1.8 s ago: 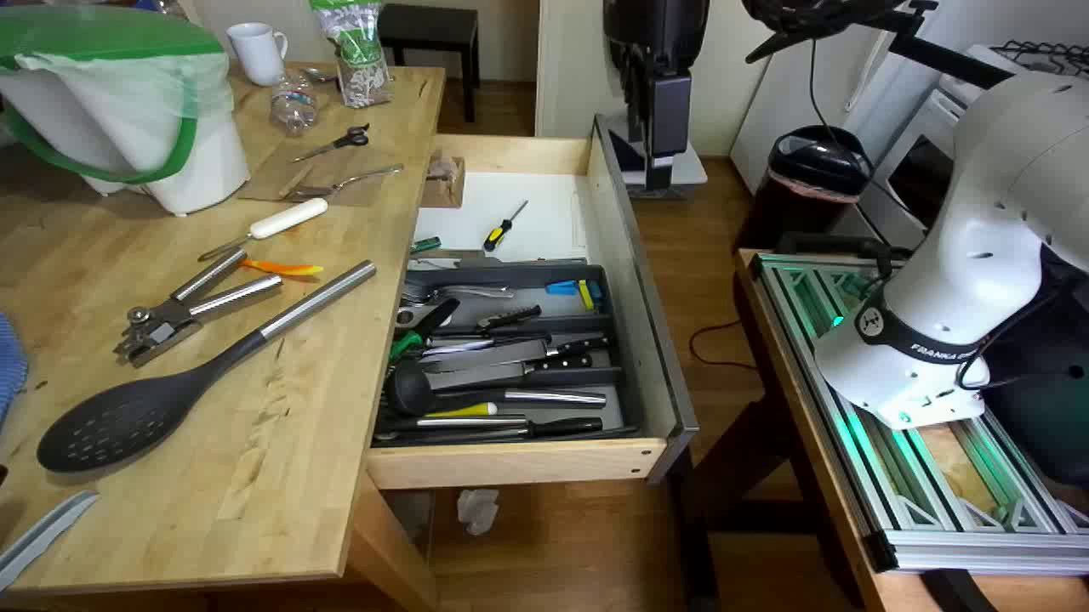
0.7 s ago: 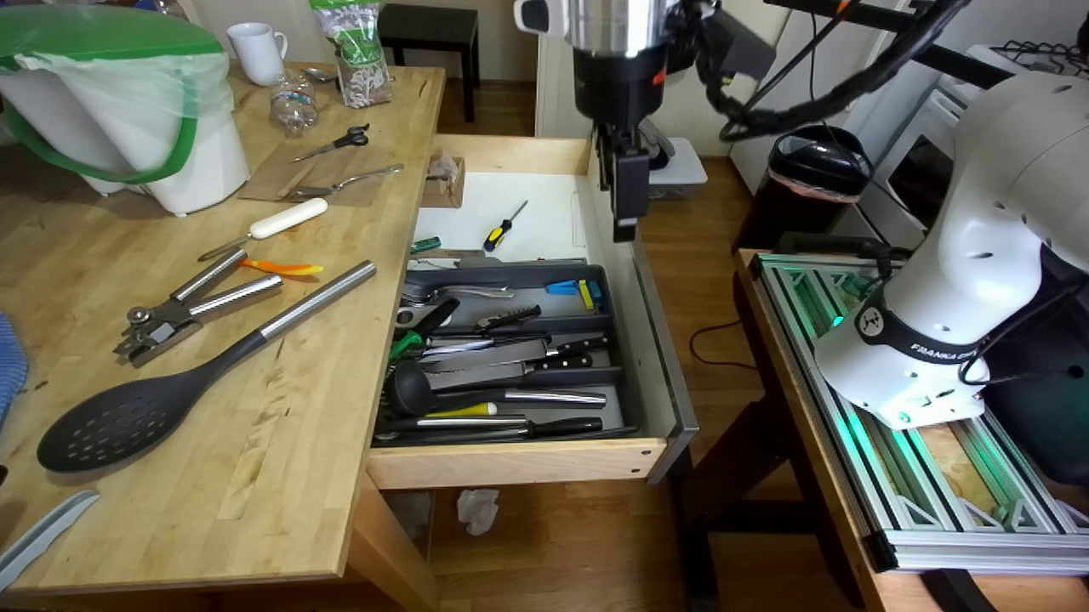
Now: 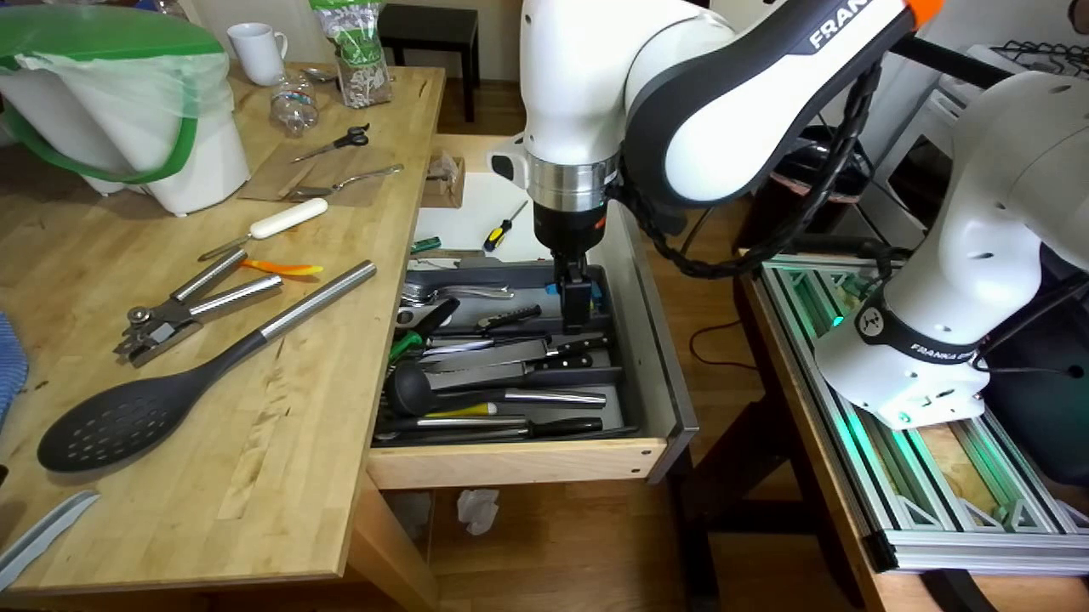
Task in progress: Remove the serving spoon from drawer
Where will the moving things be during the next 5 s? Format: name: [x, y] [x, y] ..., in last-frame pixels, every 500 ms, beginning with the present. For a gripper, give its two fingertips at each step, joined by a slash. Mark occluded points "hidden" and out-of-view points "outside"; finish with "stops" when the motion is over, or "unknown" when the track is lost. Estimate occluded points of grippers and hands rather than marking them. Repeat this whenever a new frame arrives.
black serving spoon with steel handle: [490, 394] [490, 394] [490, 394] [490, 394] [490, 394] [490, 394] [490, 394] [488, 391] [485, 387] [515, 365] [582, 318]
gripper: [561, 281]/[571, 330] [556, 288]/[563, 337] [539, 320]/[541, 366] [539, 343]/[542, 387] [527, 362]/[529, 397] [526, 379]/[529, 405] [528, 385]/[533, 408] [530, 389]/[535, 409] [527, 385]/[528, 396] [556, 360]/[555, 370] [623, 310]/[621, 318]

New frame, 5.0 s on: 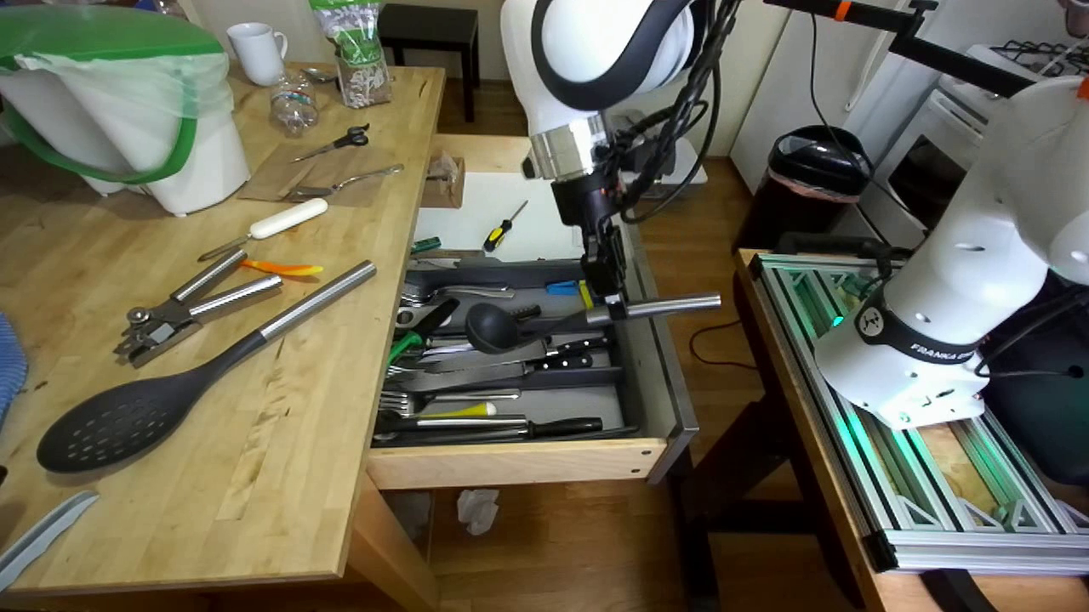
black serving spoon with steel handle: [582, 318] [556, 230] [476, 185] [417, 157] [383, 152] [296, 142] [251, 164] [227, 192] [217, 214] [215, 227] [228, 238]
gripper: [623, 310]/[621, 318] [602, 224]/[600, 233] [547, 158]/[548, 170] [467, 145]/[469, 158] [451, 138]/[452, 152] [366, 133]/[369, 147] [325, 154]/[328, 168] [306, 184]/[309, 197] [296, 205]/[300, 218] [294, 213]/[298, 226] [295, 218]/[300, 234]

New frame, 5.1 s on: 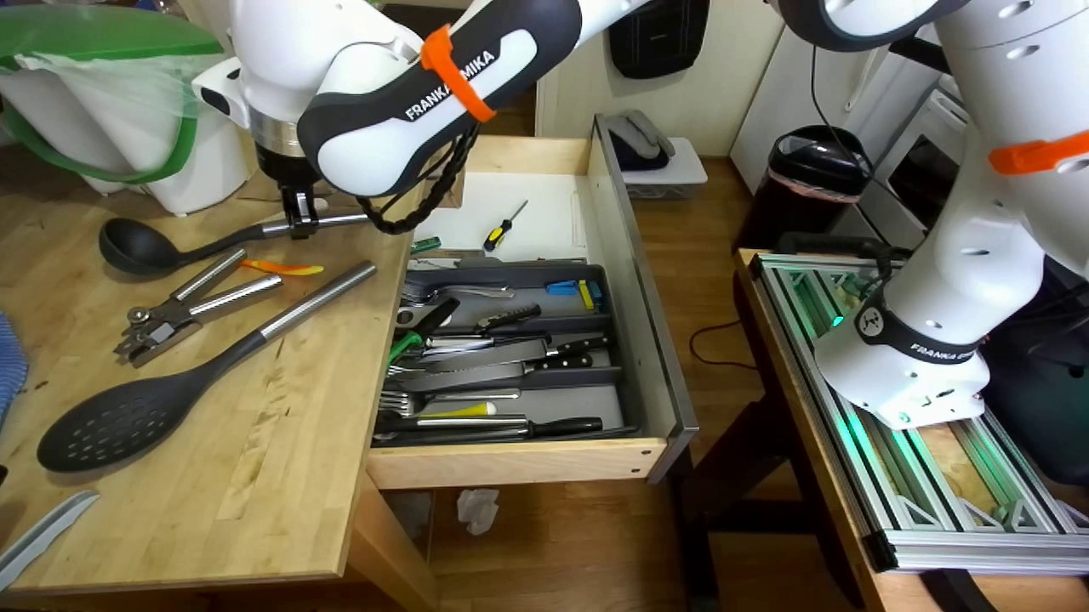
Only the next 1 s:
gripper: [293, 215]/[299, 235] [287, 167]/[299, 215] [331, 126]/[330, 169]

